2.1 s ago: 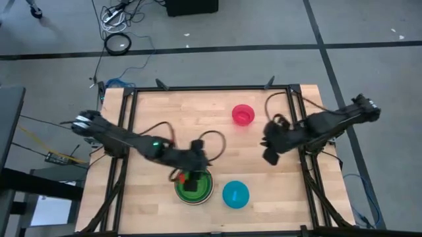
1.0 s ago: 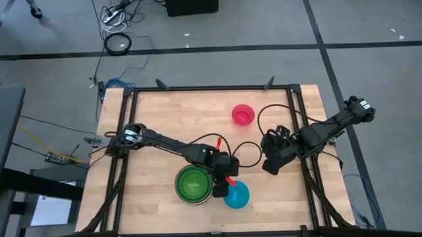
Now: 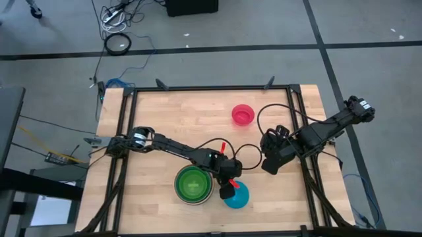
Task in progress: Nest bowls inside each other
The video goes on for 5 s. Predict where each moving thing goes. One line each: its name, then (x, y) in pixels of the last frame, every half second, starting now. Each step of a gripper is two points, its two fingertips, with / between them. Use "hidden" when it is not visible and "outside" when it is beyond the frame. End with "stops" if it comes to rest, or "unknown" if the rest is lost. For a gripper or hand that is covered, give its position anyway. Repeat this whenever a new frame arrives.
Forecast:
blue bowl: (235, 195) (235, 198) (230, 174) (191, 181) (195, 188) (194, 186) stops
robot's left gripper: (231, 181)/(232, 186) (234, 185)/(234, 186) (224, 151)/(224, 151) (187, 169)/(187, 169) (196, 172)/(196, 173) (192, 169)/(193, 172) (193, 170)/(193, 173) (196, 153)/(196, 156) (179, 124)/(180, 128) stops
robot's right gripper: (262, 152)/(264, 149) (262, 152)/(263, 148) (262, 150)/(263, 147) (259, 154)/(261, 150) (258, 155)/(259, 151) (258, 155)/(259, 151) (258, 154)/(259, 150) (255, 136)/(257, 132) (236, 117)/(239, 115) (232, 120)/(234, 118) (234, 122)/(234, 122)

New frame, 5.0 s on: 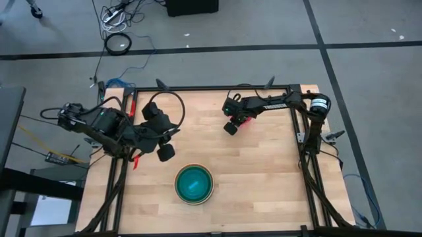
blue bowl: (194, 184) (194, 184) (194, 184) (194, 182) (194, 182) (194, 182) (195, 182) (199, 178) (214, 164) (229, 150) (229, 150)
pink bowl: (241, 115) (213, 159) (199, 170) (195, 176) (194, 181) (194, 182) (195, 182) (198, 178) (214, 164) (229, 150) (229, 150)
green bowl: (193, 184) (193, 184) (193, 184) (193, 184) (193, 184) (194, 183) (195, 183) (199, 178) (214, 165) (229, 151) (229, 151)
large pale bowl: (194, 185) (194, 185) (194, 185) (194, 185) (194, 185) (194, 185) (194, 185) (199, 179) (214, 166) (229, 152) (229, 152)
robot's left gripper: (178, 126)/(179, 130) (176, 123)/(178, 127) (174, 113)/(177, 117) (174, 113)/(176, 117) (174, 113)/(176, 117) (174, 138)/(175, 141) (178, 208)/(177, 210) (189, 199)/(189, 201) (203, 162)/(203, 163) (208, 149)/(208, 150) (173, 124)/(173, 126)
robot's right gripper: (234, 122)/(234, 122) (217, 170)/(217, 170) (203, 184)/(203, 184) (200, 190)/(199, 188) (206, 193)/(204, 189) (222, 183)/(220, 177) (233, 165)/(232, 158) (234, 163)/(233, 157) (233, 161)/(232, 155) (235, 150)/(235, 144) (229, 149)/(230, 142)

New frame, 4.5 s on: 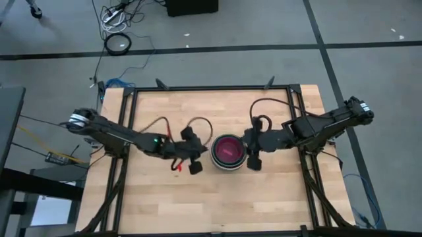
robot's left gripper: (208, 149)/(208, 150) (173, 124)/(173, 126) (155, 110)/(155, 112) (119, 101)/(119, 103) (119, 106)/(119, 107) (146, 127)/(145, 129) (158, 132)/(158, 134) (159, 123)/(160, 124) stops
robot's right gripper: (235, 150)/(235, 144) (229, 149)/(230, 142) (268, 138)/(264, 129) (301, 121)/(298, 113) (301, 120)/(299, 112) (278, 135)/(277, 128) (263, 136)/(263, 131) (262, 127)/(263, 122) (262, 122)/(263, 117) stops

